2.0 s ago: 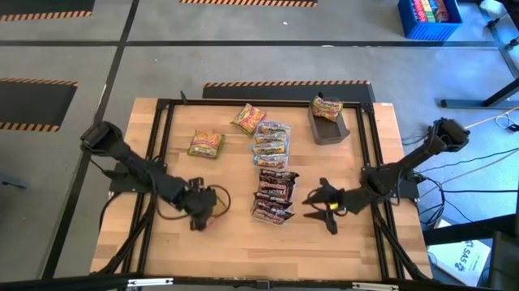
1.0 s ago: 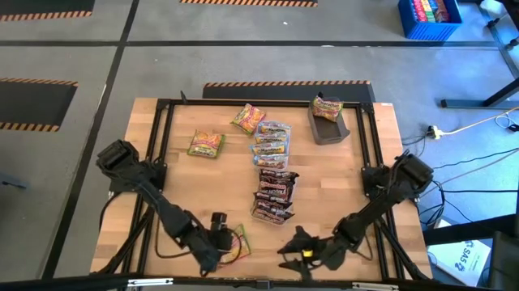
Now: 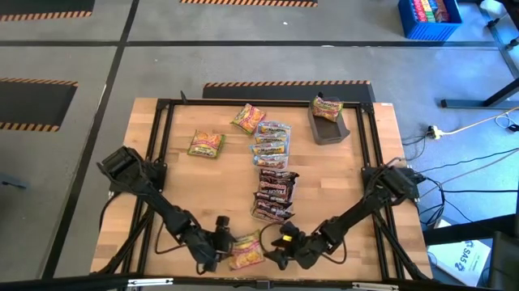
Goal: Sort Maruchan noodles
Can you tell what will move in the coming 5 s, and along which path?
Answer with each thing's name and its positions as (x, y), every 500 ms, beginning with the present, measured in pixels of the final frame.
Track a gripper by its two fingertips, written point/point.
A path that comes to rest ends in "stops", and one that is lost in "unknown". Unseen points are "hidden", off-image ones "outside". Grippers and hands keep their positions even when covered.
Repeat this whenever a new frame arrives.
yellow-pink Maruchan noodle packet: (246, 251) (249, 252) (251, 252) (254, 252) (255, 253) (274, 213) (281, 188) (289, 162) (281, 160) (270, 159) (266, 158)
robot's left gripper: (235, 241)/(231, 254) (242, 240)/(239, 253) (243, 242)/(240, 254) (245, 245)/(241, 258) (236, 247)/(232, 260) (255, 218)/(254, 234) (269, 181)/(270, 197) (269, 162)/(272, 177) (275, 154)/(277, 169) (276, 158)/(277, 171) (269, 160)/(270, 168)
robot's right gripper: (264, 254)/(271, 244) (255, 255)/(263, 247) (246, 257)/(253, 245) (248, 253)/(252, 245) (255, 258)/(257, 250) (279, 222)/(281, 215) (282, 189)/(284, 182) (294, 166)/(295, 159) (288, 165)/(287, 158) (273, 165)/(273, 158) (272, 171)/(273, 155)

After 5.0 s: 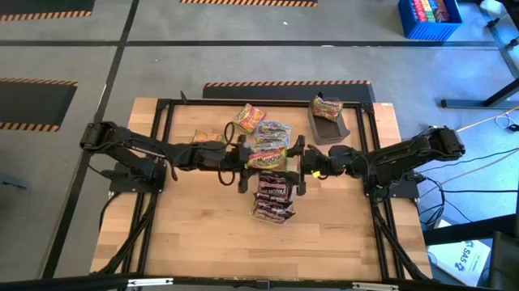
yellow-pink Maruchan noodle packet: (266, 158) (264, 165) (271, 157) (278, 149) (295, 133) (320, 113) (321, 114) (319, 115) (322, 114) stops
robot's left gripper: (269, 160)/(270, 168) (257, 166)/(257, 173) (257, 165)/(257, 173) (257, 163)/(257, 174) (246, 158)/(247, 170) (246, 160)/(247, 172) (246, 161)/(247, 173) (246, 161)/(247, 173) (246, 161)/(247, 173) (210, 137)/(219, 143) (203, 140)/(212, 143)
robot's right gripper: (272, 171)/(273, 155) (271, 168)/(273, 150) (259, 175)/(259, 159) (261, 170)/(260, 165) (300, 140)/(301, 135) (329, 117)/(331, 113) (321, 120)/(323, 116) (319, 120)/(323, 112) (323, 116)/(329, 105) (314, 119)/(321, 106) (294, 153)/(297, 139)

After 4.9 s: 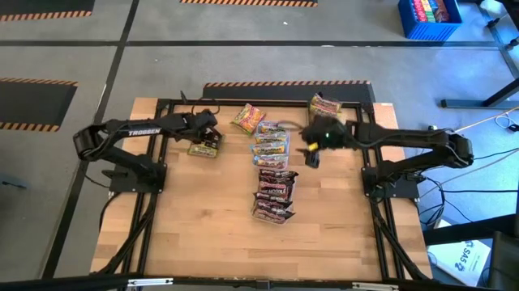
yellow-pink Maruchan noodle packet: (206, 144) (208, 171) (208, 187) (208, 187) (208, 187) (208, 188) (208, 188) (208, 197) (208, 204) (207, 204) (211, 207)
robot's left gripper: (203, 137)/(212, 141) (214, 159)/(219, 168) (212, 175)/(219, 183) (213, 180)/(220, 187) (212, 189)/(216, 199) (208, 170)/(218, 175) (206, 175)/(216, 179) (209, 189)/(214, 198) (207, 196)/(210, 208) stops
robot's right gripper: (296, 148)/(300, 134) (290, 168)/(291, 152) (277, 183)/(276, 167) (271, 191)/(270, 175) (269, 197)/(268, 180) (268, 195)/(267, 179) (269, 196)/(267, 179) (269, 196)/(267, 179) (267, 195)/(266, 179) (269, 209)/(268, 192) (271, 239)/(270, 221)

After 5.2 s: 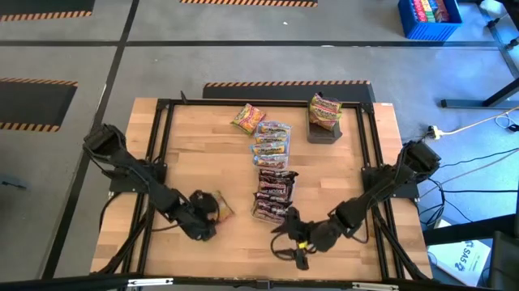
yellow-pink Maruchan noodle packet: (215, 209) (218, 236) (217, 237) (217, 238) (227, 245) (240, 249) (247, 248) (249, 249) (254, 248) (259, 247) (259, 249)
robot's left gripper: (215, 212)/(218, 222) (225, 240)/(225, 253) (212, 246)/(212, 260) (213, 236)/(214, 249) (221, 237)/(222, 250) (243, 244)/(242, 257) (237, 249)/(236, 263) (234, 246)/(234, 259) (241, 248)/(240, 261) (246, 247)/(246, 260) (247, 247)/(246, 260)
robot's right gripper: (273, 251)/(272, 233) (277, 267)/(274, 249) (267, 275)/(266, 257) (257, 268)/(261, 251) (255, 267)/(260, 253) (270, 258)/(277, 244) (272, 259)/(278, 247) (263, 261)/(270, 249) (258, 257)/(266, 247) (255, 253)/(262, 242) (258, 255)/(261, 249)

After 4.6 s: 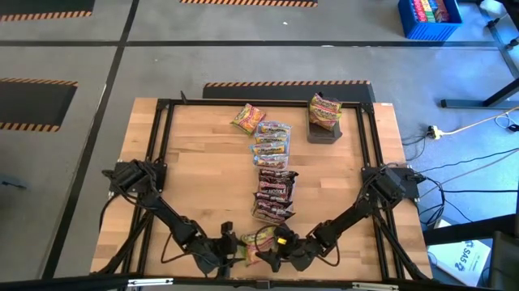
yellow-pink Maruchan noodle packet: (259, 247) (258, 249) (258, 250) (256, 251) (264, 240) (258, 221) (251, 201) (246, 186) (247, 184) stops
robot's left gripper: (247, 246)/(246, 259) (246, 247)/(245, 260) (234, 248)/(233, 262) (237, 248)/(237, 263) (243, 236)/(241, 253) (239, 194)/(239, 209) (241, 178)/(244, 191) (245, 180)/(246, 194) (246, 182)/(246, 190) (243, 179)/(244, 186) (246, 179)/(247, 186)
robot's right gripper: (255, 253)/(262, 242) (258, 255)/(260, 250) (258, 254)/(260, 250) (258, 257)/(258, 252) (267, 246)/(267, 239) (264, 204)/(264, 198) (255, 187)/(255, 181) (247, 189)/(246, 183) (245, 190)/(245, 182) (267, 186)/(268, 167) (252, 182)/(252, 163)

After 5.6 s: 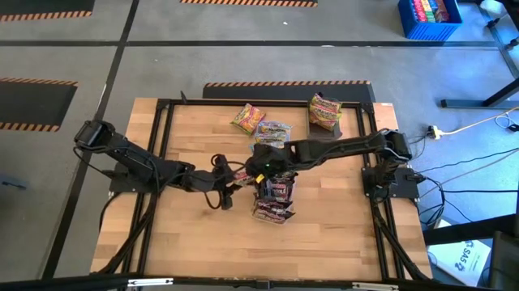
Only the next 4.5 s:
yellow-pink Maruchan noodle packet: (251, 178) (250, 178) (280, 155) (315, 134) (326, 126) (323, 123) (321, 120) (328, 121) stops
robot's left gripper: (246, 177)/(247, 184) (245, 176)/(246, 188) (236, 175)/(237, 187) (236, 175)/(237, 187) (236, 174)/(237, 186) (236, 173)/(237, 185) (236, 172)/(237, 184) (236, 168)/(238, 180) (238, 110)/(245, 116) (240, 115)/(247, 120)
robot's right gripper: (248, 186)/(247, 172) (249, 180)/(248, 175) (277, 157)/(278, 151) (321, 132)/(322, 127) (323, 127)/(325, 122) (319, 121)/(321, 117) (317, 123)/(320, 117) (324, 118)/(330, 109) (310, 146)/(312, 136) (306, 162)/(308, 151)

